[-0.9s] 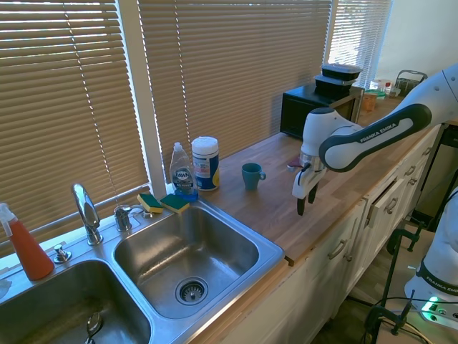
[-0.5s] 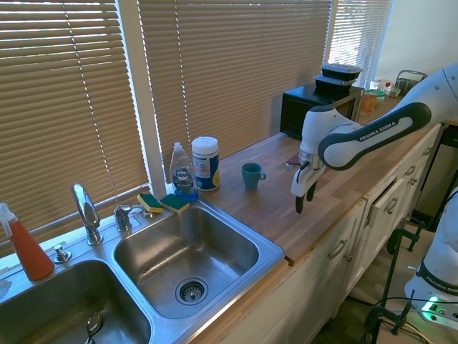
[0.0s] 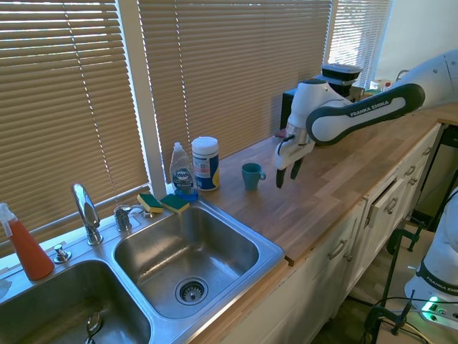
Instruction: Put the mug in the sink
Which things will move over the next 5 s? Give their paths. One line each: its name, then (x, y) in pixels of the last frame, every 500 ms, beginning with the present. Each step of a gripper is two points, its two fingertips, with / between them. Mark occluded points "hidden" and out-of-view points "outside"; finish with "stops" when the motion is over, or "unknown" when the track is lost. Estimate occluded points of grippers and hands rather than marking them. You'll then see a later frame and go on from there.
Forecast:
teal mug: (252, 176) (252, 176) (252, 176) (252, 176) (252, 177) (252, 177) (250, 178) (242, 180) (234, 182) (223, 198) (210, 222)
gripper: (292, 177)/(279, 186) (272, 168)/(257, 173) (256, 164)/(239, 169) (251, 172)/(234, 177) (251, 177)/(235, 182) (250, 177)/(240, 181) (247, 178)/(243, 180) (242, 175)/(242, 175) (228, 176)/(228, 177) (214, 191)/(214, 191) (188, 228)/(187, 228)

